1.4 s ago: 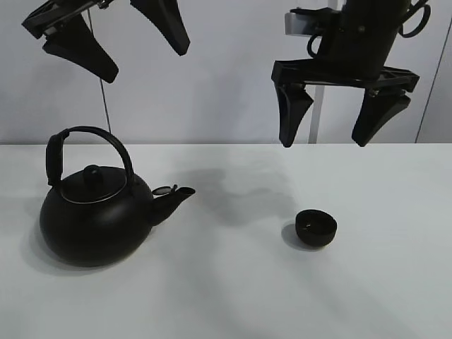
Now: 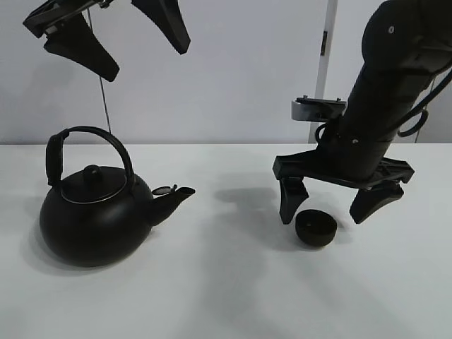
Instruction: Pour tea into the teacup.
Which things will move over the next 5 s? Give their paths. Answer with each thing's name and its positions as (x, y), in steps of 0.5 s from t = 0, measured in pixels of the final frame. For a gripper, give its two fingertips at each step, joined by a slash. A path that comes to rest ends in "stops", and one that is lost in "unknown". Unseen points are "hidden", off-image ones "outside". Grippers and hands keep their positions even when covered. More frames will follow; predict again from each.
small black teacup: (316, 228) (318, 228) (320, 228) (299, 223) (263, 215) (246, 219) (241, 220) (243, 222) (251, 227) (258, 233) (259, 237)
right gripper: (286, 223)/(356, 222) (293, 232)/(347, 232) (299, 236)/(342, 236) (278, 232)/(321, 230) (243, 226)/(285, 221) (227, 231)/(268, 225) (222, 232)/(263, 225) (224, 235)/(266, 228) (232, 240)/(274, 233) (238, 246)/(280, 237) (238, 249)/(281, 240)

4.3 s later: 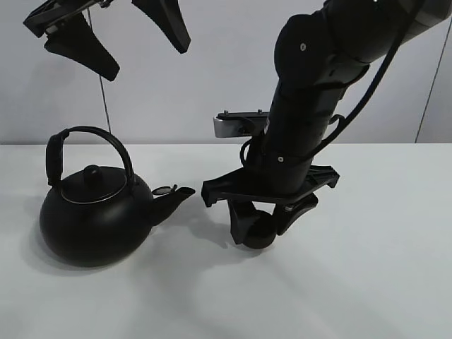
left gripper: (114, 78)/(184, 52) (114, 78)/(184, 52) (114, 78)/(184, 52) (114, 78)/(184, 52) (114, 78)/(184, 52) (114, 78)/(184, 52) (114, 78)/(184, 52) (113, 74)/(182, 49) (111, 66)/(178, 45) (78, 82)/(136, 78) (56, 147)/(97, 139)
right gripper: (237, 243)/(279, 234) (240, 250)/(282, 241) (234, 247)/(281, 238) (223, 200)/(289, 190) (270, 127)/(340, 130) (295, 94)/(370, 102) (304, 87)/(381, 98) (301, 71)/(374, 87) (285, 48)/(353, 67) (276, 22)/(339, 45) (273, 8)/(333, 32)

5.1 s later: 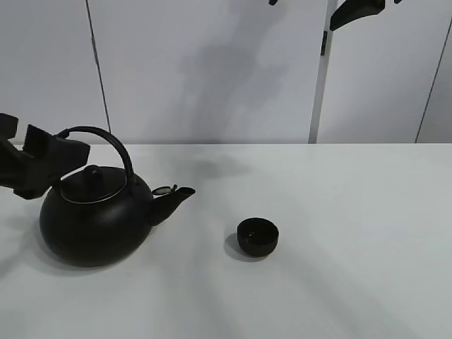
black teapot: (102, 208) (102, 208) (102, 208) (102, 208) (102, 208) (102, 208) (101, 207) (100, 206) (100, 206) (117, 192) (142, 181)
left gripper: (51, 162)/(88, 154) (63, 164)/(82, 154) (65, 171)/(80, 159) (62, 159)/(77, 148) (68, 169)/(83, 157) (70, 163)/(85, 150) (74, 174)/(85, 156) (75, 177)/(75, 154) (77, 178)/(76, 152) (97, 164)/(96, 137) (123, 152)/(124, 127)

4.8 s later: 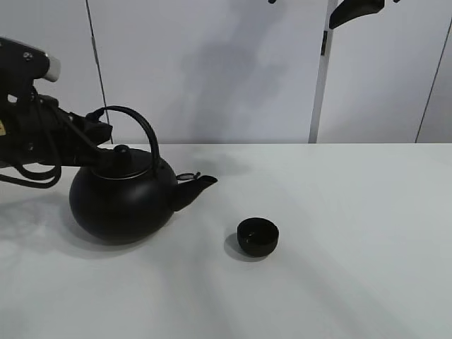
black teapot: (129, 186) (155, 176) (159, 180) (162, 183) (162, 180) (164, 182) (167, 184) (170, 185) (171, 186) (172, 184) (172, 182)
left gripper: (111, 158)/(111, 132) (137, 146)/(139, 122) (143, 151)/(146, 125) (149, 155)/(151, 127) (152, 153)/(154, 124) (154, 155)/(157, 126) (157, 157)/(161, 127) (161, 158)/(165, 128) (163, 159)/(168, 129) (165, 158)/(170, 128) (167, 157)/(173, 126)

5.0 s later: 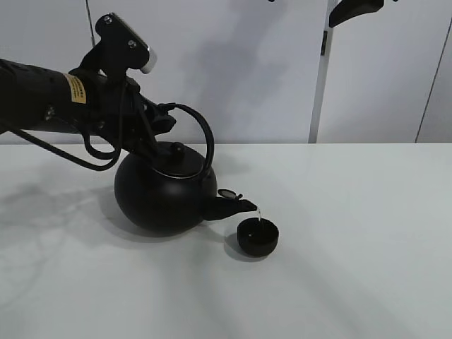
black teapot: (172, 182) (172, 182) (173, 182) (177, 177) (183, 154) (155, 163) (137, 180) (121, 198) (124, 208) stops
left gripper: (167, 157)/(174, 126) (167, 157)/(174, 126) (168, 156)/(174, 126) (171, 149)/(173, 122) (172, 125)/(166, 102) (147, 133)/(131, 110) (128, 153)/(112, 127) (110, 173)/(95, 144) (111, 183)/(99, 152) (112, 184)/(102, 153) (112, 171)/(111, 144)

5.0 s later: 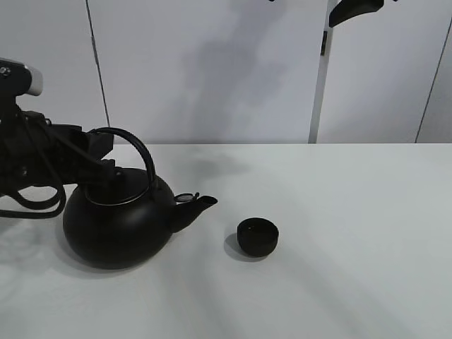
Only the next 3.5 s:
left gripper: (114, 169)/(112, 142) (87, 186)/(100, 161) (60, 131)/(97, 115) (14, 63)/(94, 42) (42, 49)/(123, 30) (71, 44)/(153, 27) (83, 69)/(163, 53) (85, 80)/(163, 63)
right gripper: (271, 1)/(331, 26) (271, 1)/(331, 26) (271, 1)/(331, 26) (271, 1)/(331, 26) (274, 18)/(337, 42) (276, 39)/(342, 63) (276, 62)/(346, 87) (277, 66)/(348, 91)

